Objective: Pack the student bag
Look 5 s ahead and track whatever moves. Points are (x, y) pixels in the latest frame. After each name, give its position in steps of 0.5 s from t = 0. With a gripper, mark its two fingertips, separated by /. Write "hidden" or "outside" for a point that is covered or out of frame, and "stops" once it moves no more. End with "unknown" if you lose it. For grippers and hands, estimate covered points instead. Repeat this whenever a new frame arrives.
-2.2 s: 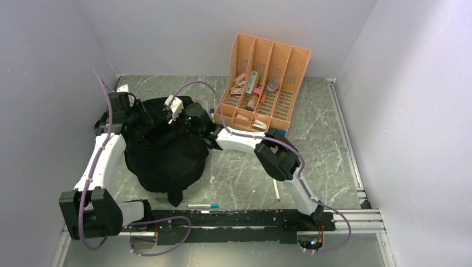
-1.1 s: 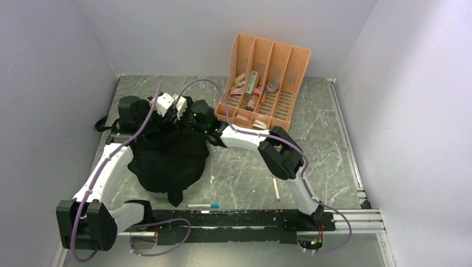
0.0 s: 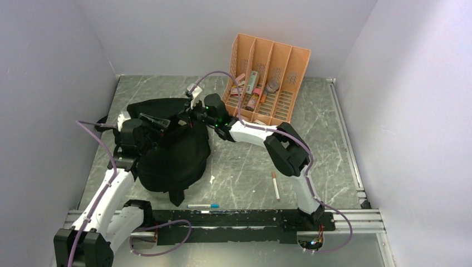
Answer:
white marker with teal cap: (203, 206) (203, 206) (203, 206) (203, 206) (203, 206) (203, 206) (202, 208) (202, 209) (202, 196) (192, 165) (175, 134)
robot's left gripper: (163, 132)/(168, 121) (163, 127)/(165, 115) (161, 117)/(161, 114) stops
robot's right gripper: (178, 115)/(178, 114) (176, 117)/(176, 116) (175, 122)/(175, 122) (183, 134)/(189, 125) (206, 182)/(208, 170) (214, 215)/(212, 200) (209, 217)/(207, 202) (205, 211)/(204, 202) (208, 199)/(208, 198) (199, 158)/(199, 157) (178, 134)/(178, 134)

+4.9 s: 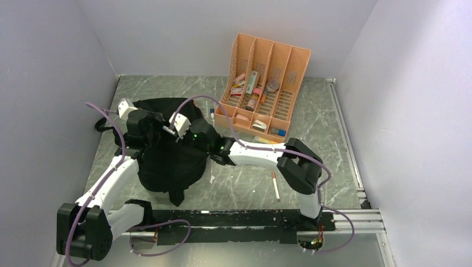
white marker with brown cap: (276, 186) (276, 186) (276, 186) (276, 186) (276, 186) (276, 186) (276, 186) (275, 186) (270, 184) (258, 179) (253, 179)
robot's right gripper: (178, 136)/(179, 135) (177, 129)/(178, 129) (169, 124)/(170, 124) (164, 124)/(166, 120) (178, 129)/(184, 120) (232, 142)/(244, 142) (269, 166)/(285, 171) (269, 173)/(281, 178) (269, 173)/(272, 174) (246, 164)/(255, 164) (246, 177)/(255, 175)

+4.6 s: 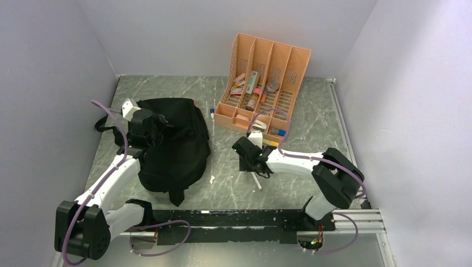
white marker with brown cap: (254, 177) (253, 180) (234, 165) (212, 150) (188, 139) (184, 135) (176, 132) (176, 130) (176, 129) hidden hidden
robot's right gripper: (243, 166)/(255, 166) (249, 179)/(255, 178) (247, 178)/(249, 178) (210, 147)/(211, 146) (185, 141)/(185, 139) (178, 137)/(178, 136) (172, 135)/(172, 133) (172, 129)/(172, 128) (174, 125)/(174, 123) (173, 125)/(175, 117) (185, 133)/(187, 123)

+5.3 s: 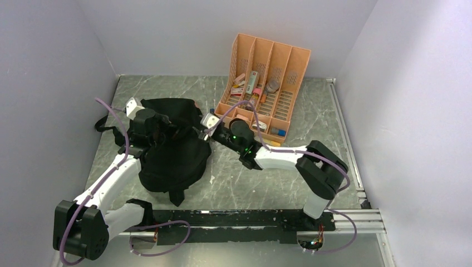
orange desk organizer: (263, 87) (263, 87) (263, 87) (267, 86) (272, 84) stops
robot's right gripper: (193, 126)/(199, 116) (190, 102)/(201, 97) (196, 115)/(211, 114) (203, 110)/(218, 113) (211, 113)/(224, 113) (212, 109)/(224, 108) (210, 113)/(221, 111) (211, 114)/(219, 113) (211, 117)/(217, 115) (215, 121)/(218, 120) (204, 113)/(207, 111)

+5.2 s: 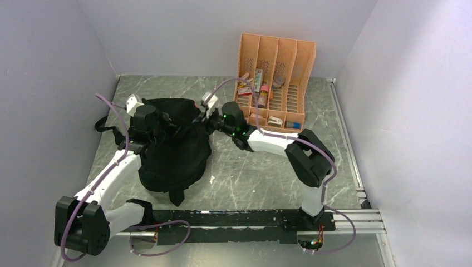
white pen with dark blue cap: (202, 122) (189, 133) (184, 130) hidden hidden hidden hidden hidden hidden hidden hidden
robot's right gripper: (193, 123)/(195, 120) (179, 132)/(180, 127) (171, 128)/(173, 124) (168, 130)/(170, 123) (178, 136)/(180, 128) (209, 132)/(215, 124) (236, 139)/(245, 128) (251, 148)/(256, 139) (262, 147)/(267, 139) (262, 145)/(267, 138) (260, 144)/(263, 141)

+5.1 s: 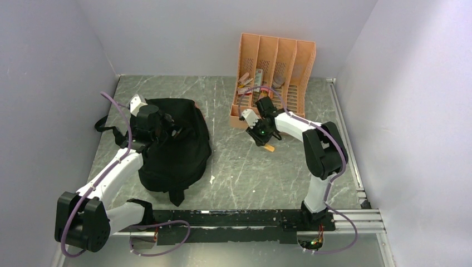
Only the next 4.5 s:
yellow-orange highlighter: (263, 145) (225, 137) (197, 133) (185, 133) (177, 130) (173, 133) (172, 133) (172, 133) (175, 131) (177, 129)
robot's right gripper: (257, 144)/(260, 141) (220, 137)/(221, 133) (191, 135)/(192, 129) (181, 138)/(180, 133) (176, 135)/(174, 130) (170, 136)/(169, 131) (167, 136)/(166, 131) (164, 137)/(163, 132) (167, 136)/(166, 131) (177, 130)/(177, 125)

